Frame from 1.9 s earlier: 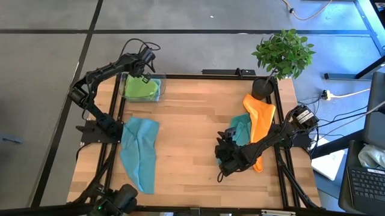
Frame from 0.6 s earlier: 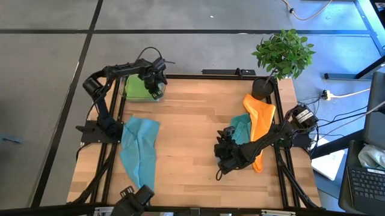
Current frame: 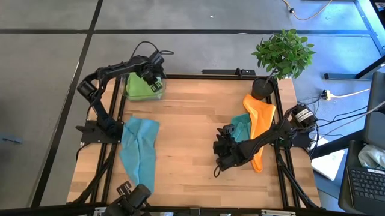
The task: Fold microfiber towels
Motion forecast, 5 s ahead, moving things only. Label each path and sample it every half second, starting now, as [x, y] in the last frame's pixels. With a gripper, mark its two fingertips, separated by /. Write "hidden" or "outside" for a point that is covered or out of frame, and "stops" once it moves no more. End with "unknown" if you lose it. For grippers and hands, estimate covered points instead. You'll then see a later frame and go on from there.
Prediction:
robot's left gripper: [152, 81]/[152, 82] [156, 90]/[157, 91] [157, 86]/[158, 87] [154, 84]/[154, 85] [137, 73]/[138, 74] [135, 79]/[135, 80] [138, 79]/[139, 79] [145, 89]/[145, 89] [159, 112]/[159, 112] [162, 121]/[162, 121] [151, 127]/[151, 127]
robot's right gripper: [217, 135]/[218, 129] [217, 134]/[218, 128] [217, 134]/[218, 128] [217, 134]/[218, 128] [217, 134]/[217, 128] [217, 132]/[217, 126] [214, 131]/[214, 126] [209, 132]/[209, 126] [191, 140]/[190, 133] [187, 142]/[186, 135] [189, 147]/[188, 140]

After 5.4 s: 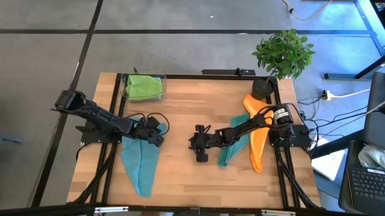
blue microfiber towel: [141, 153] [149, 155] [155, 155] [155, 155] [155, 155] [155, 155] [155, 155] [155, 155] [156, 155] [168, 153] [177, 152]
robot's left gripper: [159, 132]/[159, 132] [176, 145]/[176, 145] [186, 148]/[186, 149] [174, 137]/[174, 137] [163, 136]/[164, 136] [158, 136]/[158, 136] [158, 132]/[158, 133] [158, 132]/[158, 132] [158, 132]/[158, 132] [161, 133]/[161, 133] [171, 137]/[171, 137]
robot's right gripper: [191, 150]/[191, 143] [197, 158]/[196, 151] [198, 159]/[197, 153] [196, 156]/[195, 149] [192, 157]/[191, 151] [191, 149]/[189, 145] [192, 148]/[189, 144] [192, 146]/[189, 142] [192, 144]/[192, 144] [206, 148]/[206, 148] [217, 155]/[217, 155]

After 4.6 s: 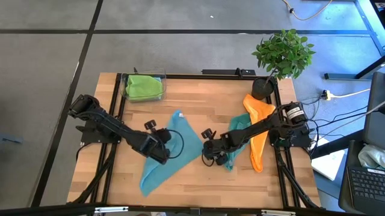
blue microfiber towel: [171, 152] [179, 152] [179, 152] [179, 152] [179, 152] [179, 152] [179, 152] [179, 152] [178, 152] [175, 152] [171, 151]
robot's left gripper: [166, 134]/[166, 135] [169, 139]/[169, 139] [167, 138]/[167, 142] [166, 138]/[166, 142] [165, 142]/[165, 146] [149, 136]/[149, 136] [155, 138]/[155, 139] [165, 137]/[165, 142] [164, 140]/[163, 145] [160, 141]/[160, 143] [133, 133]/[133, 133]
robot's right gripper: [208, 150]/[208, 150] [218, 156]/[218, 156] stops

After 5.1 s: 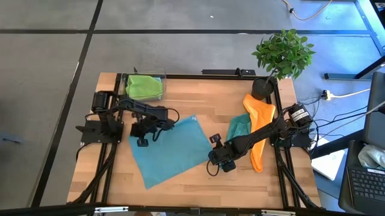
blue microfiber towel: [171, 151] [171, 148] [170, 144] [170, 142] [170, 142] [170, 142] [170, 142] [169, 142] [171, 140] [176, 138] [176, 138]
robot's left gripper: [130, 136]/[130, 136] [131, 128]/[131, 128] [128, 130]/[128, 130] [127, 129]/[127, 129] [130, 125]/[130, 125] [133, 126]/[135, 132] [148, 154]/[149, 160] [142, 163]/[144, 169] [144, 178]/[146, 184] [147, 176]/[148, 182] [139, 158]/[141, 164]
robot's right gripper: [218, 156]/[217, 156] [217, 155]/[217, 154] [217, 154]/[216, 153] [217, 152]/[215, 148] [215, 153]/[214, 150] [198, 141]/[196, 136] [188, 127]/[187, 121] [185, 120]/[184, 114] [191, 113]/[192, 108] [193, 114]/[193, 109] [185, 164]/[182, 158]

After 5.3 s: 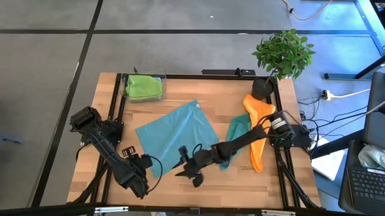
blue microfiber towel: [176, 138] [176, 138] [176, 138] [176, 138] [178, 139] [187, 155] [188, 155] [188, 155] [188, 155] [186, 153] [184, 151]
robot's left gripper: [138, 160]/[140, 166] [133, 163]/[137, 169] [135, 163]/[139, 168] [136, 163]/[139, 168] [138, 161]/[141, 167] [151, 165]/[152, 171] [157, 178]/[156, 185] [157, 177]/[156, 182] [156, 174]/[156, 175] [150, 175]/[150, 175] [147, 179]/[147, 179]
robot's right gripper: [175, 175]/[173, 169] [166, 182]/[163, 176] [164, 181]/[162, 175] [164, 173]/[162, 167] [170, 179]/[170, 178] [203, 196]/[203, 196] [209, 190]/[209, 190] [207, 191]/[207, 191] [207, 193]/[207, 192] [204, 193]/[204, 193] [200, 176]/[199, 176]

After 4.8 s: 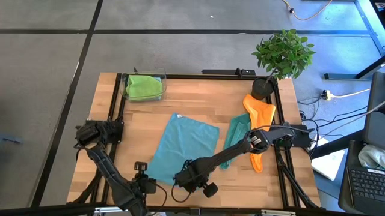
blue microfiber towel: [183, 151] [186, 151] [188, 151] [189, 145] [189, 140] [189, 139] stops
robot's left gripper: [147, 177]/[147, 177] [154, 191]/[154, 191] [164, 185]/[164, 185] [161, 157]/[161, 157] [163, 141]/[163, 141] [161, 134]/[161, 134] [162, 127]/[163, 131] [172, 143]/[173, 147] [170, 138]/[172, 142] [172, 140]/[173, 144] [173, 137]/[174, 141]
robot's right gripper: [201, 183]/[200, 183] [211, 180]/[210, 180] [215, 176]/[215, 175] [216, 156]/[215, 155] [216, 140]/[216, 139] [213, 134]/[213, 134] [212, 132]/[212, 131] [212, 123]/[211, 117] [215, 138]/[214, 133] [215, 135]/[214, 131] [212, 118]/[211, 114]

